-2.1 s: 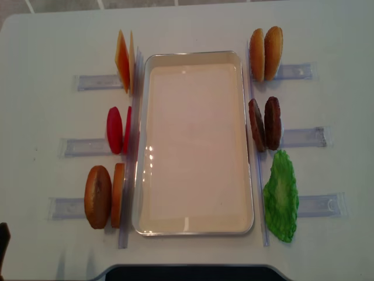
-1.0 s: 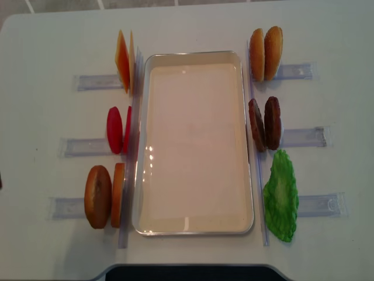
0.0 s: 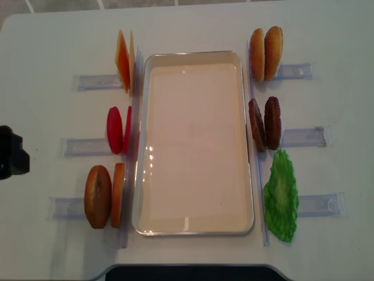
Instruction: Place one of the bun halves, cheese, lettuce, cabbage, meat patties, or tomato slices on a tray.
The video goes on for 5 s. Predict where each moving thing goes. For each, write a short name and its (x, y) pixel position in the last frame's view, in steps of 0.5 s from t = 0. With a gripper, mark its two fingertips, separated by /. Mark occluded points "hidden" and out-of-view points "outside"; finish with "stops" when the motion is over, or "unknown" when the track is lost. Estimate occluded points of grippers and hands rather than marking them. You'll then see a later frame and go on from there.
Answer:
robot's left gripper: outside/(20, 167) outside/(19, 167) outside/(18, 167) outside/(21, 167) (2, 177)/(37, 164) (40, 183)/(74, 172) (86, 188)/(120, 182) (101, 180)/(133, 174) (105, 185)/(137, 180) (106, 191)/(137, 187) (106, 196)/(127, 194)

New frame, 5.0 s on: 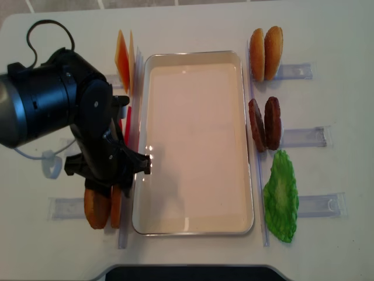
bun half with pale cut face: (118, 196) (113, 203) (129, 164) (176, 160) (184, 163) (193, 166) (199, 164) (203, 166) (201, 169) (199, 173) (196, 177)
robot's left gripper: (106, 196)/(127, 194) (105, 202)/(113, 202) (127, 163)/(136, 160) (183, 158)/(190, 155) (198, 162)/(204, 160) (196, 165)/(203, 163) (205, 161)/(211, 160) (209, 165)/(215, 163) (208, 168)/(214, 166) (177, 170)/(208, 167) (154, 141)/(190, 140)

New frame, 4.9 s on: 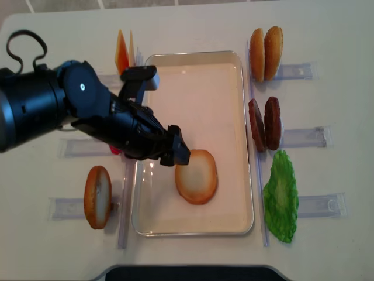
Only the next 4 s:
robot's left gripper: (164, 152)/(199, 151) (74, 143)/(115, 144) (4, 162)/(51, 163) outside/(38, 228) outside/(26, 219) outside/(7, 210) outside/(2, 211) outside unknown

